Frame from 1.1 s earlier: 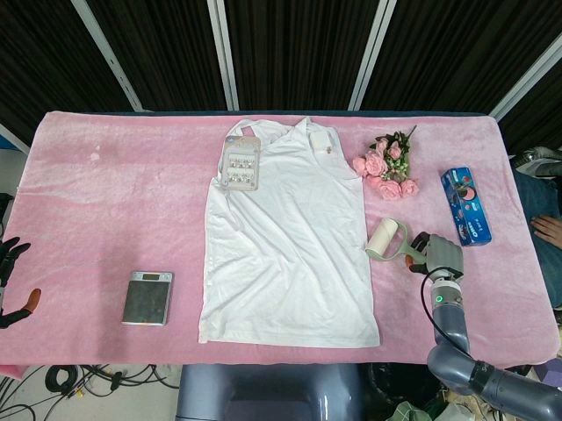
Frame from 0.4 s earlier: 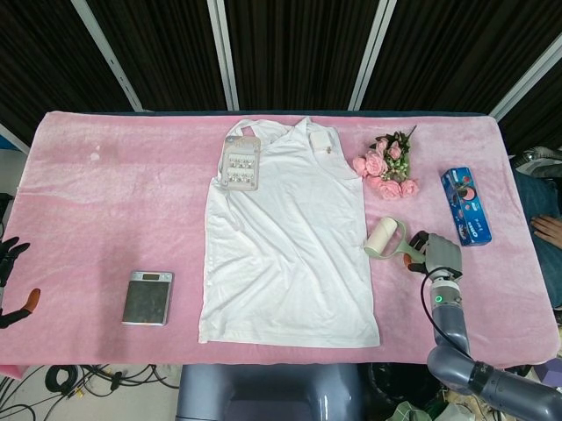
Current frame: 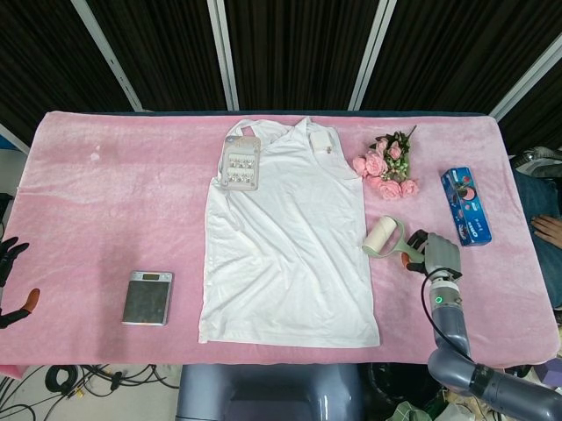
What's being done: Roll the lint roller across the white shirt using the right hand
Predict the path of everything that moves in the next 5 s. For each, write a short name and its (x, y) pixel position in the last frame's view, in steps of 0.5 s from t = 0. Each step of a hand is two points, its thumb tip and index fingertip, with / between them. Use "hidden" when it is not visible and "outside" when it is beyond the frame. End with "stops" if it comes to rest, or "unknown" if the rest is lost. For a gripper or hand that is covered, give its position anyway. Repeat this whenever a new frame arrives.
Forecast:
green lint roller: (391, 240) (395, 232) (371, 227) (344, 230) (338, 230) (320, 230) (298, 229) (288, 232) (296, 234) (321, 240) (342, 248)
right robot hand: (404, 253)/(407, 244) (409, 246)/(414, 237) (388, 239)/(390, 227) (361, 239)/(363, 228) (354, 238)/(355, 227) (335, 236)/(336, 226) (312, 234)/(312, 224) (301, 237)/(301, 226) (311, 239)/(311, 229) (336, 246)/(337, 236) (359, 255)/(360, 245)

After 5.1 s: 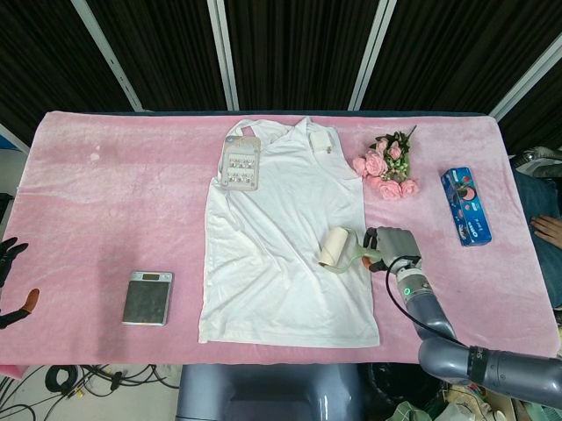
green lint roller: (346, 250) (336, 253) (306, 248) (275, 249) (268, 248) (293, 244) (320, 246) (345, 250) (363, 253) (377, 240) (396, 236)
right robot hand: (364, 257)/(364, 246) (353, 259)/(353, 248) (323, 254)/(323, 243) (291, 254)/(291, 242) (284, 253)/(285, 242) (308, 251)/(310, 240) (338, 254)/(339, 243) (363, 259)/(364, 248) (380, 263)/(381, 253) (394, 250)/(396, 239) (412, 247)/(414, 236)

